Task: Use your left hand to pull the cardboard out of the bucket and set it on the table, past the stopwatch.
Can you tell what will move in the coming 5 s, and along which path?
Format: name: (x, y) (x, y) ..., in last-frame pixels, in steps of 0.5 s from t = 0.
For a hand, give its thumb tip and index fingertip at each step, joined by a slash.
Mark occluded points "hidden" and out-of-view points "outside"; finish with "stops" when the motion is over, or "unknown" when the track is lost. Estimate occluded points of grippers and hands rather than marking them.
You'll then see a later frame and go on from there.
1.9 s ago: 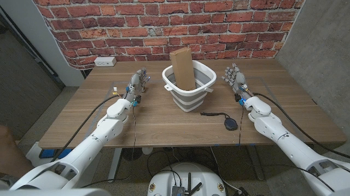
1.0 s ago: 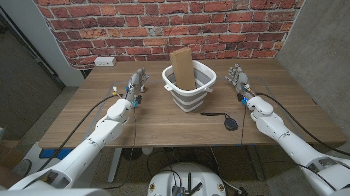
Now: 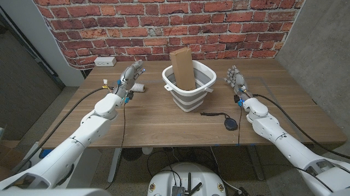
left robot hand: (144, 70)/(142, 61) (143, 67)/(142, 58) (143, 65)/(143, 56) (149, 61)/(147, 53) (159, 56)/(150, 49) (165, 54)/(152, 45) (170, 52)/(155, 42) (173, 52)/(159, 43) (176, 53)/(164, 44) (180, 55)/(168, 46) (183, 57)/(172, 48)

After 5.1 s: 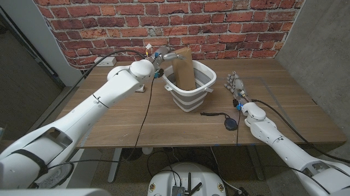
brown cardboard box: (184, 74) (185, 74) (184, 74) (183, 73) (182, 72) (183, 70) (184, 69) (185, 66) (184, 61) (183, 56) (181, 50)
left robot hand: (184, 57)/(173, 48) (188, 58)/(177, 50) (186, 59)/(175, 52) (185, 59)/(175, 51) (184, 57)/(174, 50) (185, 56)/(175, 48) (186, 54)/(175, 46) (186, 51)/(174, 44) (184, 45)/(173, 37) (182, 38)/(171, 32) (178, 32)/(166, 27)

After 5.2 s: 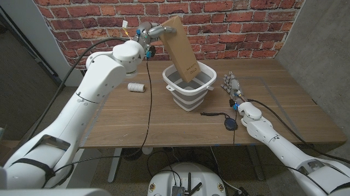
brown cardboard box: (180, 48) (173, 41) (167, 40) (156, 38) (146, 39) (135, 42) (125, 44) (115, 53) (107, 61) (105, 66) (108, 67)
left robot hand: (176, 30)/(164, 26) (167, 23)/(155, 21) (157, 23)/(146, 24) (142, 22)/(133, 25) (129, 24)/(122, 30) (117, 27)/(111, 36) (104, 30)/(101, 42) (95, 40)/(93, 51) (88, 48)/(86, 59) (88, 51)/(84, 61) (98, 50)/(86, 55)
right robot hand: (221, 85)/(230, 72) (220, 85)/(229, 72) (219, 86)/(228, 72) (218, 86)/(227, 72) (217, 86)/(225, 72) (216, 86)/(224, 72) (214, 85)/(222, 72) (213, 85)/(221, 71) stops

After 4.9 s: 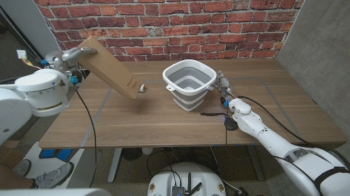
brown cardboard box: (108, 67) (110, 69) (112, 71) (114, 73) (116, 76) (119, 79) (123, 85) (127, 90) (130, 93) (132, 96) (133, 98)
left robot hand: (97, 51)/(85, 56) (104, 50)/(87, 48) (113, 53)/(96, 44) (121, 57)/(108, 45) (125, 63)/(116, 50) (129, 70)/(124, 56) (136, 80)/(132, 64) (142, 85)/(138, 70) (147, 90)/(144, 74) (151, 93)/(148, 78) (152, 95)/(149, 80)
right robot hand: (212, 85)/(219, 71) (212, 85)/(220, 71) (213, 85)/(221, 71) (213, 85)/(222, 72) (214, 86)/(223, 72) (214, 86)/(223, 73) (215, 87)/(224, 73) (216, 87)/(224, 73) stops

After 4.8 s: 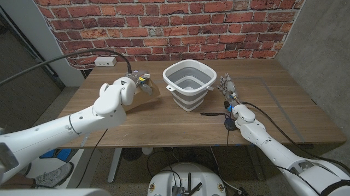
brown cardboard box: (133, 97) (133, 99) (133, 101) (133, 103) (133, 106) stops
left robot hand: (151, 94)/(149, 79) (152, 96)/(150, 82) (152, 99)/(150, 85) (153, 102)/(150, 87) (154, 103)/(150, 89) (155, 102)/(150, 89) (156, 101)/(150, 88) (157, 100)/(150, 86) (158, 97)/(149, 83) (159, 93)/(148, 79) (158, 87)/(145, 75)

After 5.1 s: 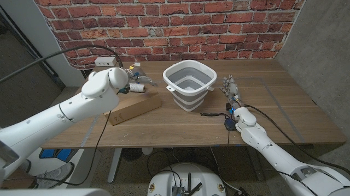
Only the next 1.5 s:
left robot hand: (157, 85)/(145, 74) (156, 79)/(146, 72) (156, 75)/(146, 69) (153, 71)/(143, 66)

